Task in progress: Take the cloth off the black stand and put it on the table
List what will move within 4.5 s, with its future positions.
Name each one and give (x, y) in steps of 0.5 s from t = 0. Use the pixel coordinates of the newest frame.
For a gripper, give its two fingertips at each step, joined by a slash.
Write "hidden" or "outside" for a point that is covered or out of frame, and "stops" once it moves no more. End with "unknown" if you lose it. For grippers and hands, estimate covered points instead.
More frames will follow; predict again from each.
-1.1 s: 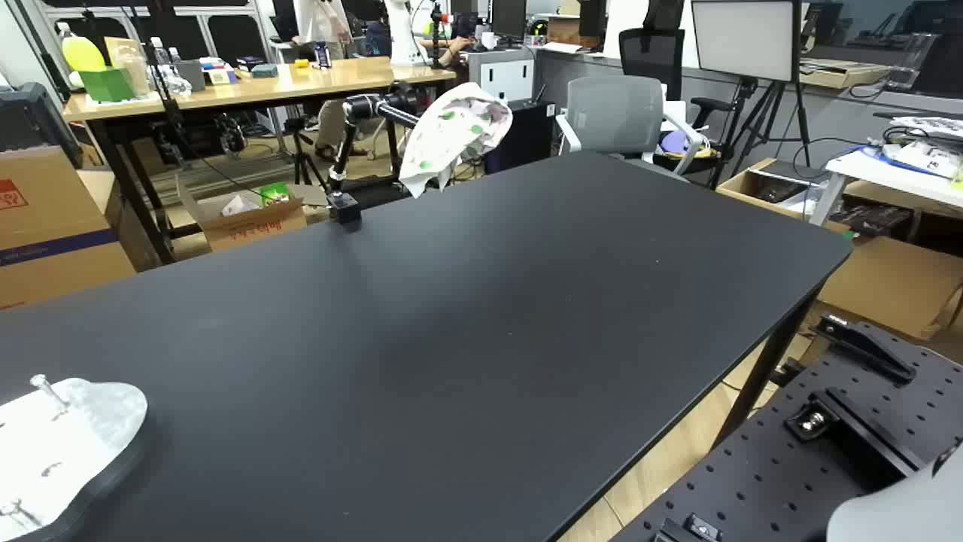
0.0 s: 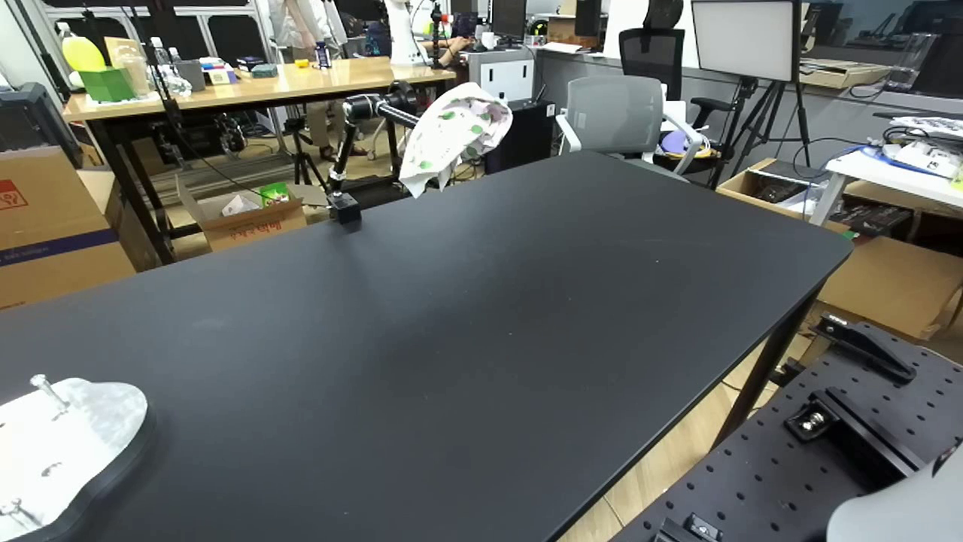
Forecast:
white patterned cloth: (453, 132) (453, 132) (453, 132) (453, 133) (456, 135) (456, 134) (467, 149) (481, 182) (497, 210) (541, 241)
black robot gripper: outside outside (468, 65)/(533, 56) (459, 81)/(522, 75) (466, 100)/(495, 96) (470, 96)/(477, 95) (476, 102)/(484, 101) (481, 125)/(488, 125) (496, 154)/(506, 154) (537, 179)/(551, 176)

